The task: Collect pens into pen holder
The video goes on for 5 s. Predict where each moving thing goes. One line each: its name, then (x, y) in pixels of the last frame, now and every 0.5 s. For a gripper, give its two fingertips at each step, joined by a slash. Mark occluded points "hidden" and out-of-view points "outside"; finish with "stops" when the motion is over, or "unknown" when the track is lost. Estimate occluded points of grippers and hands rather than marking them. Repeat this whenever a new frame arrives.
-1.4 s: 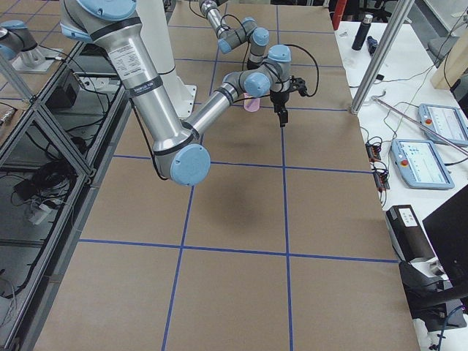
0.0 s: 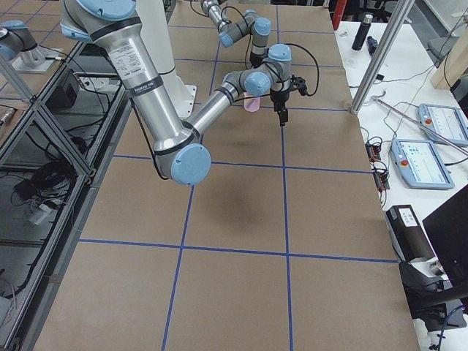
robot's left gripper: (253, 80)/(252, 82) (262, 67)/(261, 68) (267, 64)/(265, 64) (273, 63)/(271, 63) (268, 74)/(266, 74) (266, 77)/(264, 77) (264, 79)/(260, 79) (264, 78)/(256, 77) (272, 63)/(265, 65) (277, 41)/(271, 45) (276, 21)/(270, 28)
robot's right gripper: (277, 112)/(282, 125) (277, 112)/(283, 125) (278, 112)/(283, 125) (278, 112)/(283, 125) (278, 112)/(283, 126) (278, 112)/(283, 126) (278, 112)/(283, 126) (280, 112)/(286, 126) (289, 123)/(297, 139) (283, 165)/(291, 183) (271, 212)/(274, 234)

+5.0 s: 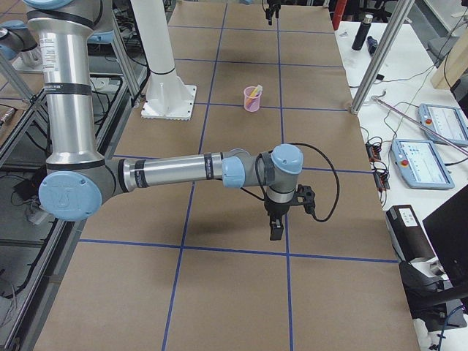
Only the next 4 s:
robot's left gripper: (276, 20)/(270, 26) outside/(265, 6) outside outside stops
robot's right gripper: (271, 214)/(273, 237) (262, 229)/(266, 254) (262, 228)/(265, 253) (262, 228)/(265, 254) (257, 233)/(260, 259) (254, 237)/(256, 264) stops

